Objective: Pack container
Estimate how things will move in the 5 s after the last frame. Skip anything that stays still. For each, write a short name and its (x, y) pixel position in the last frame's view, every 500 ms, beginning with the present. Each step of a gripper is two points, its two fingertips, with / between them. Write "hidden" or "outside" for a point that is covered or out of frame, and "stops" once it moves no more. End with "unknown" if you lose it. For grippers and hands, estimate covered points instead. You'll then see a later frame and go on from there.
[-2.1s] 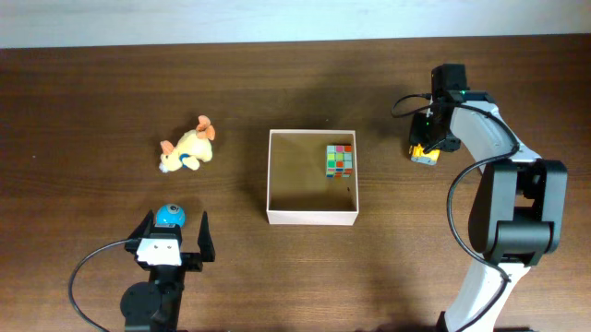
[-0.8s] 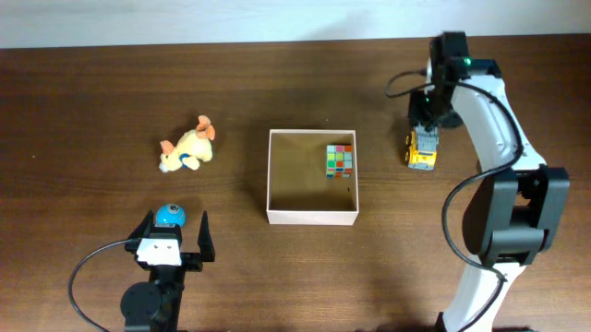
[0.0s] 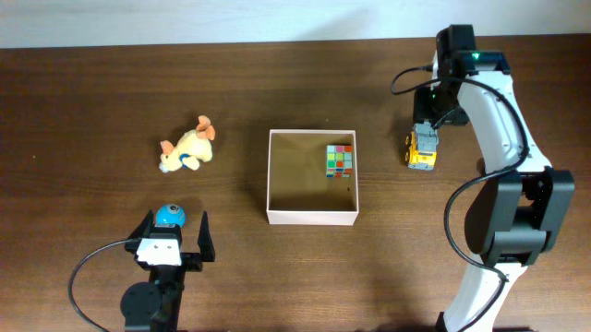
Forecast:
yellow and grey toy truck: (422, 148) (422, 148) (422, 148) (422, 148) (422, 148) (423, 148) (423, 148) (424, 135) (417, 116) (343, 127) (303, 140)
robot's right gripper: (418, 118)/(442, 119) (413, 134)/(439, 134) (412, 140)/(437, 141) (412, 139)/(437, 140) (413, 141)/(435, 142) (414, 144)/(431, 145) (415, 144)/(431, 144) (420, 131)/(436, 132) (405, 108)/(422, 109) (325, 125)/(341, 122) (286, 138)/(303, 135)

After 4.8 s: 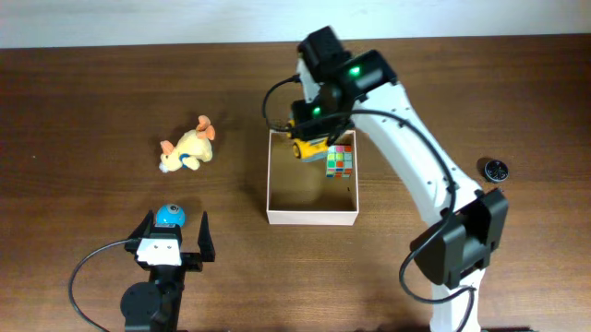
yellow and grey toy truck: (307, 137) (297, 144) (299, 156) (293, 157) (288, 160) (283, 166) stops
robot's right gripper: (296, 133)/(312, 129) (286, 137)/(303, 135) (288, 150)/(305, 151) (283, 152)/(300, 152) (279, 153)/(295, 154) (268, 157)/(295, 158) (272, 165)/(301, 163) (277, 160)/(308, 154) (297, 168)/(324, 162) (309, 168)/(336, 163) (302, 167)/(328, 162)

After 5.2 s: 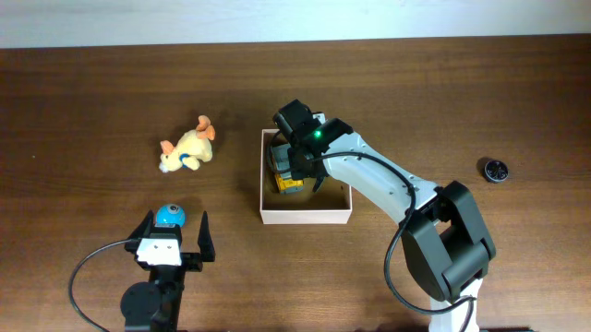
yellow and grey toy truck: (286, 169) (286, 169) (283, 170) (282, 170) (282, 170) (283, 170) (283, 170) (283, 170) (280, 170) (270, 169) (273, 167)
robot's right gripper: (301, 167)/(328, 162) (302, 172)/(328, 167) (297, 177)/(324, 166) (297, 180)/(324, 168) (297, 181)/(326, 168) (289, 177)/(319, 163) (300, 164)/(331, 151) (301, 159)/(332, 146) (301, 163)/(331, 149) (282, 170)/(312, 154) (288, 167)/(311, 153)

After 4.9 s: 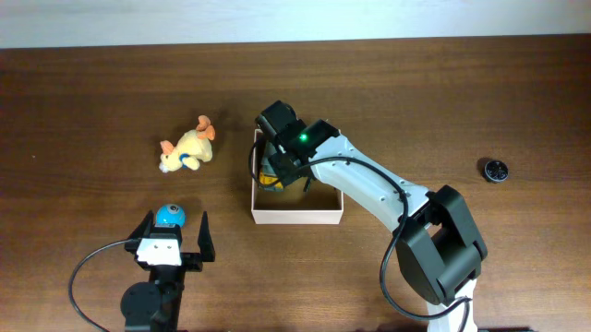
yellow and grey toy truck: (272, 167) (274, 167) (275, 167) (275, 168) (275, 169) (275, 169) (275, 169) (276, 168) (280, 166) (288, 164) (286, 163)
robot's right gripper: (286, 168)/(313, 152) (290, 160)/(302, 153) (282, 153)/(293, 147) (284, 153)/(294, 149) (282, 149)/(291, 144) (289, 150)/(293, 149) (293, 150)/(296, 149) (294, 154)/(297, 153) (317, 148)/(319, 147) (316, 149)/(319, 148) (302, 148)/(305, 147)

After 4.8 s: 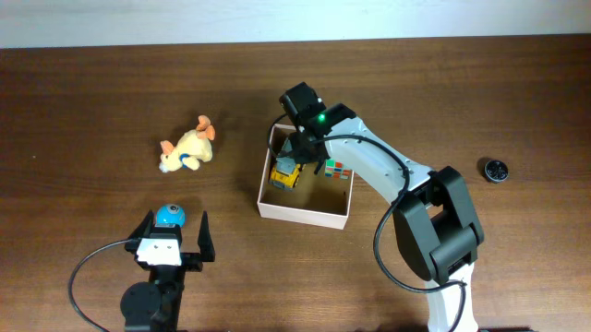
yellow and grey toy truck: (288, 164) (283, 161) (283, 162) (284, 162) (284, 162) (281, 162) (280, 162) (276, 163) (271, 164) stops
open white cardboard box: (307, 176) (306, 176) (306, 176) (306, 176) (306, 176) (305, 176) (304, 176) (300, 176) (296, 176) stops
multicoloured puzzle cube: (338, 163) (336, 162) (336, 162) (336, 162) (336, 162) (335, 162) (334, 161) hidden hidden (322, 158) (322, 158)
robot's right gripper: (311, 149)/(313, 148) (297, 149)/(299, 148) (302, 156)/(304, 156) (306, 163)/(309, 162) (300, 159)/(303, 157) (296, 159)/(299, 158) (295, 159)/(298, 156) (295, 159)/(298, 156) (284, 161)/(287, 158) (290, 159)/(293, 156) (286, 150)/(303, 136)

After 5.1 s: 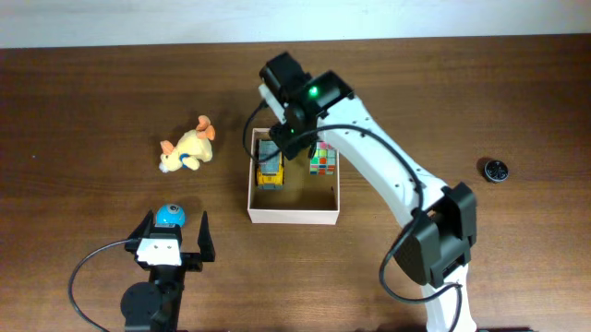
small round black object: (496, 171) hidden (496, 171) (496, 171) (496, 171) (496, 171) (496, 171) (494, 171) (491, 170) (487, 167) (475, 161)
robot's right gripper: (286, 144)/(308, 127) (372, 105)/(416, 98) (466, 112)/(509, 121) (455, 148)/(494, 162) (468, 150)/(507, 165) (476, 154)/(513, 171) (469, 162)/(505, 176) (472, 162)/(502, 174) (477, 165)/(497, 173) (474, 163)/(491, 170) (460, 157)/(476, 166)

